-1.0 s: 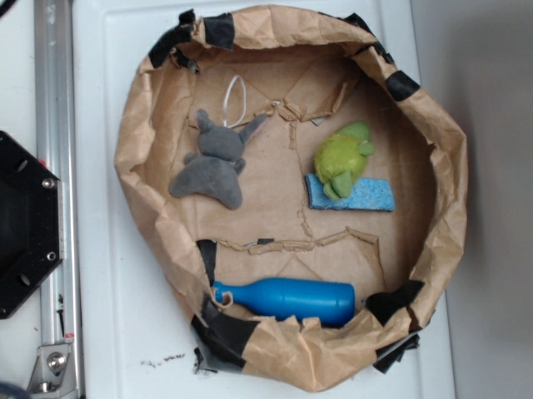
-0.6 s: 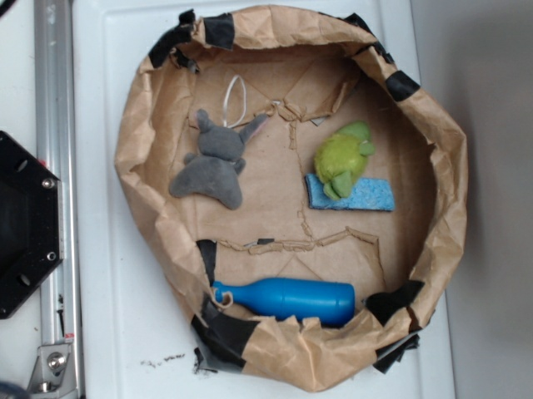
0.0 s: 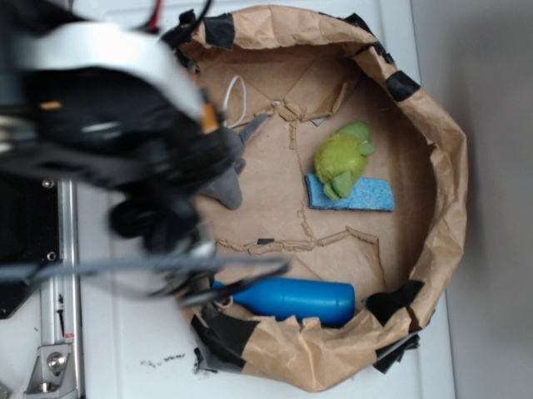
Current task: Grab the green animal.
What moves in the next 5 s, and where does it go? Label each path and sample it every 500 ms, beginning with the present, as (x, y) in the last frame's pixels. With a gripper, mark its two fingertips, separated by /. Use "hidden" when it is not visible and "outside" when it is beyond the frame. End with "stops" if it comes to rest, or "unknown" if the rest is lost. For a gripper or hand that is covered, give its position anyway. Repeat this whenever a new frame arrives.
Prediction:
green plush animal: (343, 159) (344, 159) (346, 159) (330, 168) (298, 148) (303, 155) (302, 155) (302, 155) (302, 155) hidden (302, 155)
blue sponge: (350, 194) (350, 194) (350, 194) (341, 207) stops
black robot gripper: (187, 137)/(179, 195) (283, 121)/(296, 169) (346, 125)/(379, 162) (327, 132)/(362, 169) (254, 129)/(271, 162) (78, 94)/(88, 144) (96, 125)/(92, 179) (117, 126)/(114, 180) (225, 133)/(225, 187) (273, 120)/(282, 174) (204, 116)/(212, 170)

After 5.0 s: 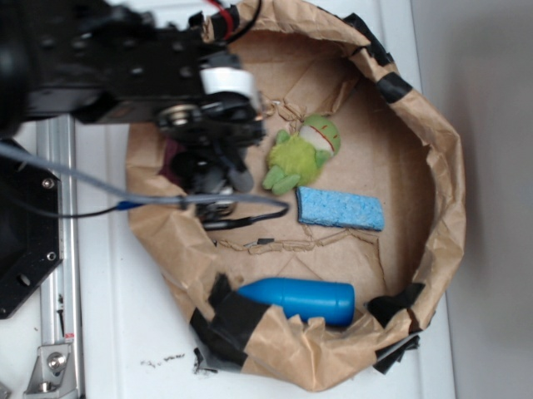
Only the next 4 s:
green plush animal: (302, 155) (318, 156) (335, 155) (344, 145) (349, 138) (351, 136) (351, 137) (348, 139) (292, 131)
blue sponge: (340, 209) (349, 211) (369, 212) (380, 211) (379, 212) (378, 212) (378, 212) (376, 214) (368, 211)
black robot gripper: (204, 116)/(212, 170) (274, 130)/(286, 179) (312, 133)/(321, 179) (298, 125)/(313, 169) (267, 104)/(286, 152) (277, 97)/(302, 144) (314, 99)/(348, 142) (327, 107)/(367, 144) (279, 102)/(316, 139)

